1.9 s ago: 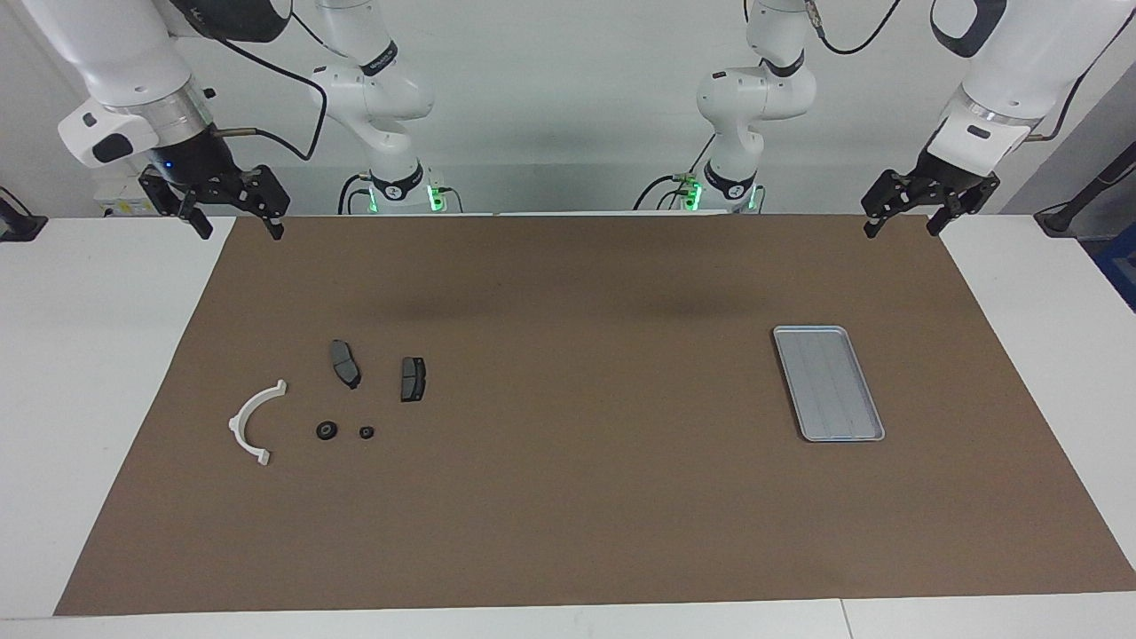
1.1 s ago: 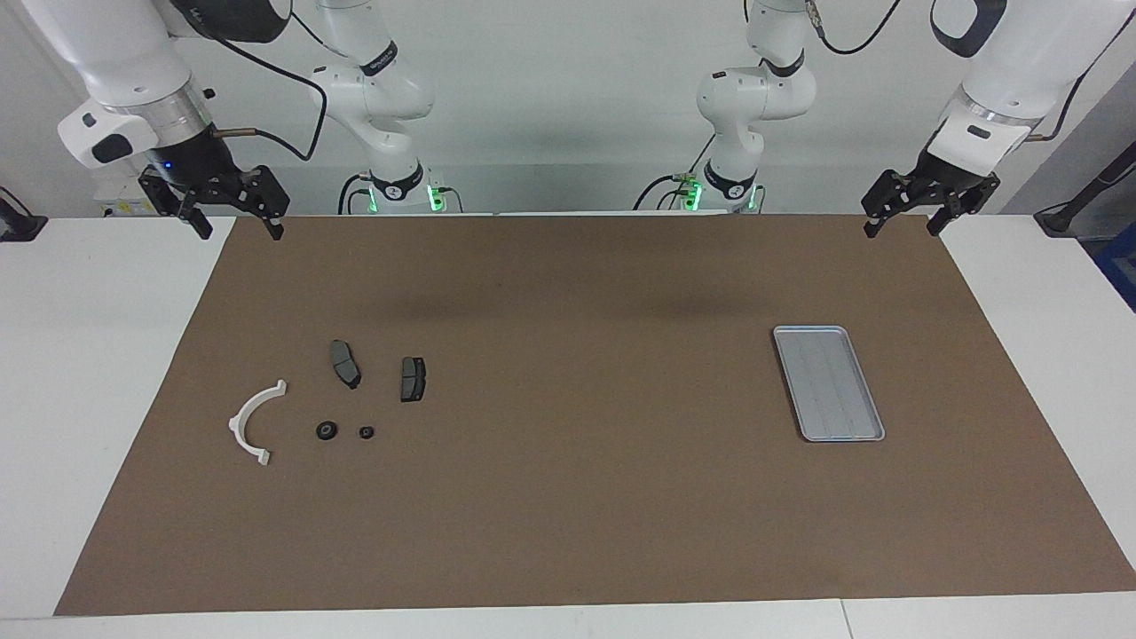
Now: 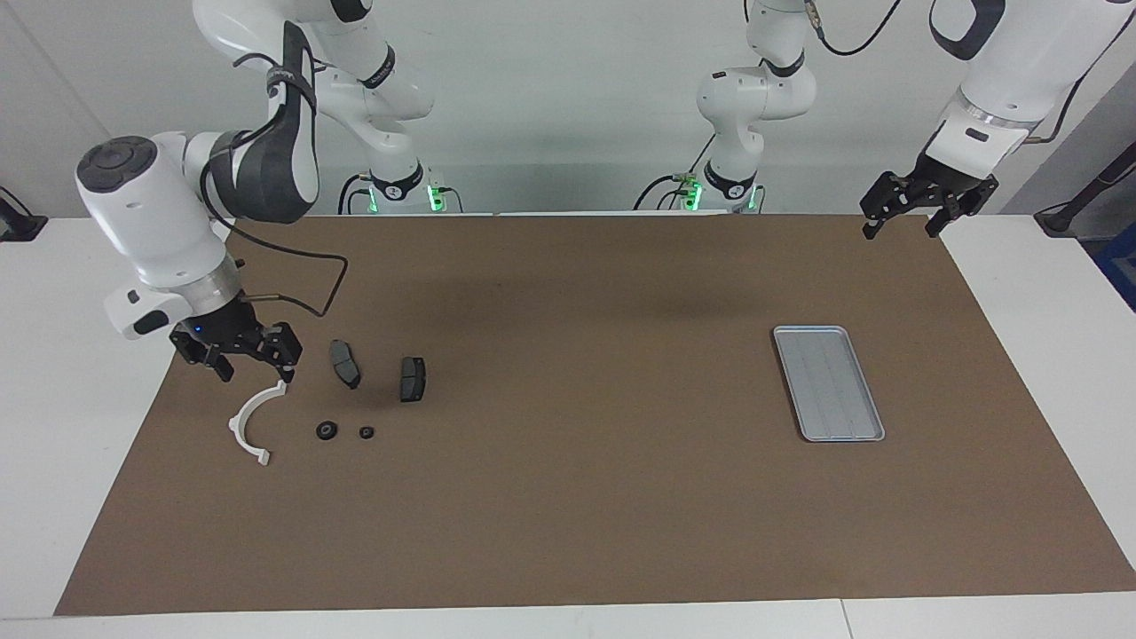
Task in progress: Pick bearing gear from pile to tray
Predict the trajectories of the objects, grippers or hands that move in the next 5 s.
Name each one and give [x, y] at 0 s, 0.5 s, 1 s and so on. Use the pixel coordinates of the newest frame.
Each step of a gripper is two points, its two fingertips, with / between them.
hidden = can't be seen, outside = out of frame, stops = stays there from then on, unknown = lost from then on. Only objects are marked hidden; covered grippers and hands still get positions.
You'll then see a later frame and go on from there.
larger black bearing gear: [327, 430] [327, 430] [327, 430] [327, 430] [327, 430] [327, 429] [332, 423] [372, 394] [467, 362] [539, 342] [565, 344]
robot's left gripper: [872, 235]/[930, 232] [870, 242]/[927, 238] [835, 250]/[889, 242] [825, 251]/[875, 241] stops
robot's right gripper: [237, 391]/[293, 392] [267, 422]/[313, 422] [291, 435]/[337, 435] [302, 438]/[345, 437] [315, 432]/[347, 432] [321, 432]/[342, 431] [319, 427]/[338, 426] [344, 396]/[366, 395] [464, 367]/[486, 365] [538, 338]/[559, 336] [540, 366]/[559, 364]

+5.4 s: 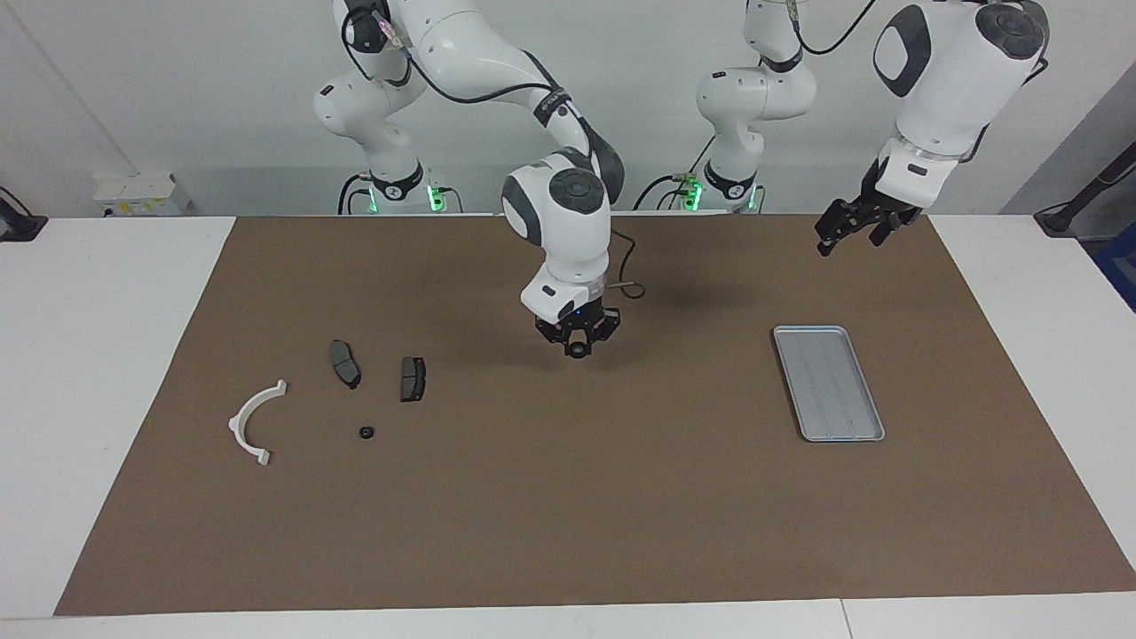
larger black bearing gear: [577, 350] [589, 350] [592, 367] stops
robot's left gripper: [826, 252]/[874, 242] [825, 251]/[873, 241] [825, 251]/[872, 241] [825, 251]/[872, 241] [809, 265]/[855, 252] [748, 292]/[786, 278] [670, 337]/[706, 319] [595, 380]/[628, 361] [591, 384]/[619, 367] [572, 376]/[603, 359] [582, 386]/[610, 370]
robot's right gripper: [567, 354]/[586, 353] [581, 353]/[599, 353] [584, 366]/[602, 366] [572, 365]/[609, 365] [533, 375]/[566, 376] [396, 371]/[431, 373] [343, 391]/[378, 392] [347, 395]/[382, 393] [333, 405]/[366, 401] [341, 426]/[370, 422] [347, 441]/[375, 437]

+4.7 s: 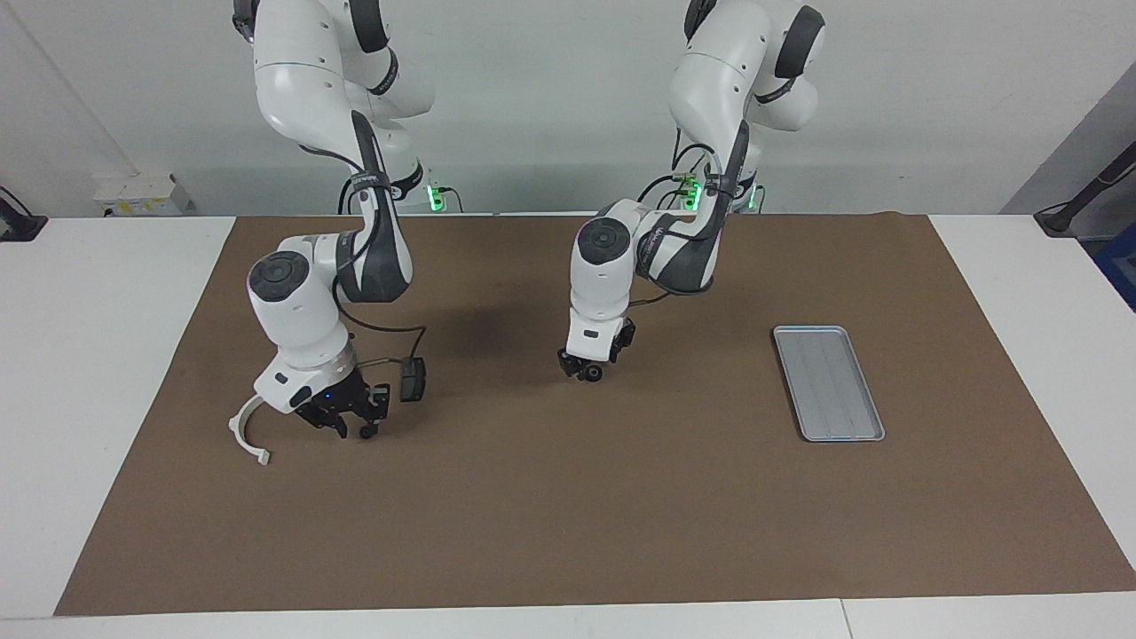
larger black bearing gear: [593, 373] [593, 373] [591, 373] [590, 373] [623, 365] [687, 332] [781, 316] [861, 329] [851, 352] [830, 374] [827, 376]
smaller black bearing gear: [366, 431] [366, 431] [366, 431] [367, 431] [369, 431] [395, 409] [476, 372] [545, 342] [583, 351] [590, 366] [588, 374]
robot's left gripper: [578, 379]/[609, 362] [581, 386]/[606, 372] [582, 385]/[603, 374] [586, 383]/[601, 375] [617, 375]/[631, 366] [687, 340]/[702, 330] [783, 323]/[799, 314] [870, 334]/[886, 328] [848, 360]/[863, 354] [826, 386]/[840, 381] [824, 386]/[839, 381]
robot's right gripper: [345, 434]/[373, 430] [348, 442]/[377, 438] [356, 436]/[384, 432] [365, 435]/[378, 433] [365, 435]/[378, 433] [388, 413]/[402, 411] [473, 375]/[487, 373] [541, 345]/[554, 343] [578, 356]/[590, 355] [586, 372]/[598, 371] [582, 379]/[594, 379]

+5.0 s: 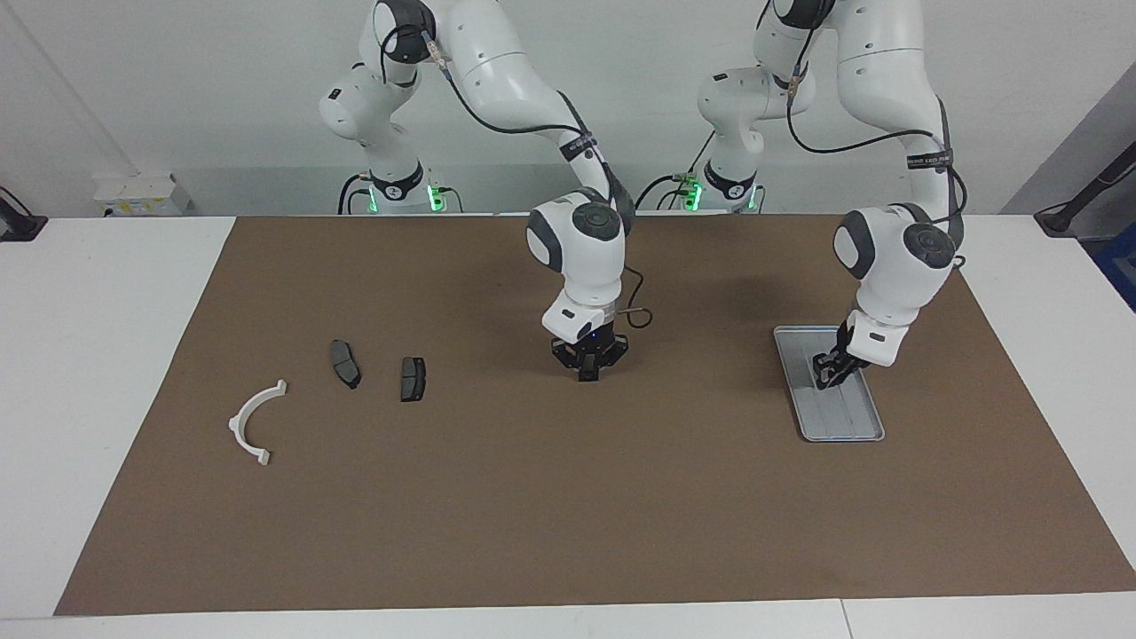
smaller black bearing gear: [588, 375] [588, 375] [588, 375] [588, 375] [588, 375] [588, 375] [588, 375] [588, 375] [588, 375] [622, 367] [693, 358]
robot's left gripper: [824, 386]/[838, 381] [820, 386]/[841, 379] [816, 377]/[857, 364] [727, 373]/[760, 357] [646, 356]/[667, 346] [588, 371]/[612, 359] [574, 380]/[598, 368] [576, 381]/[597, 370] [582, 379]/[592, 374] [602, 375]/[612, 369] [696, 361]/[706, 356]
robot's right gripper: [582, 379]/[594, 379] [573, 378]/[603, 377] [554, 377]/[602, 377] [509, 356]/[564, 356] [403, 331]/[465, 327] [258, 328]/[326, 324] [216, 279]/[281, 279] [197, 230]/[264, 230] [212, 221]/[278, 220] stops

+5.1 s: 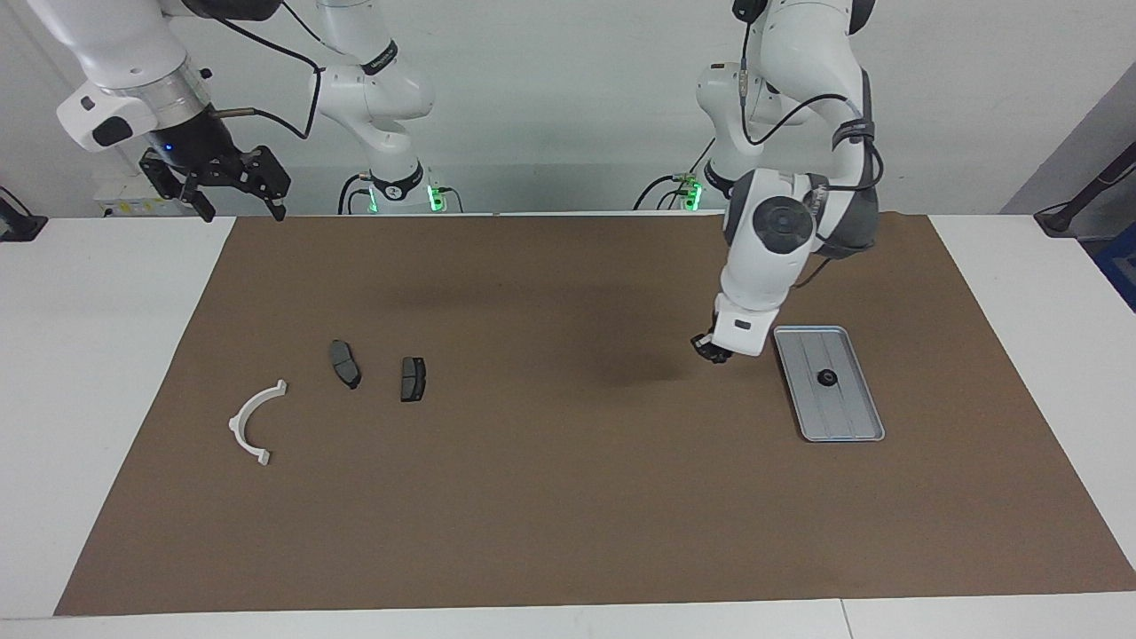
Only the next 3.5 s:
smaller black bearing gear: [717, 357] [806, 380] [822, 390] [817, 398] stops
robot's left gripper: [722, 360]/[733, 355] [806, 384]/[817, 380] [821, 394]/[831, 391] [815, 401]/[825, 398] [808, 404]/[831, 397] [822, 376]/[866, 362] [843, 274]/[890, 259] [867, 232]/[919, 224]

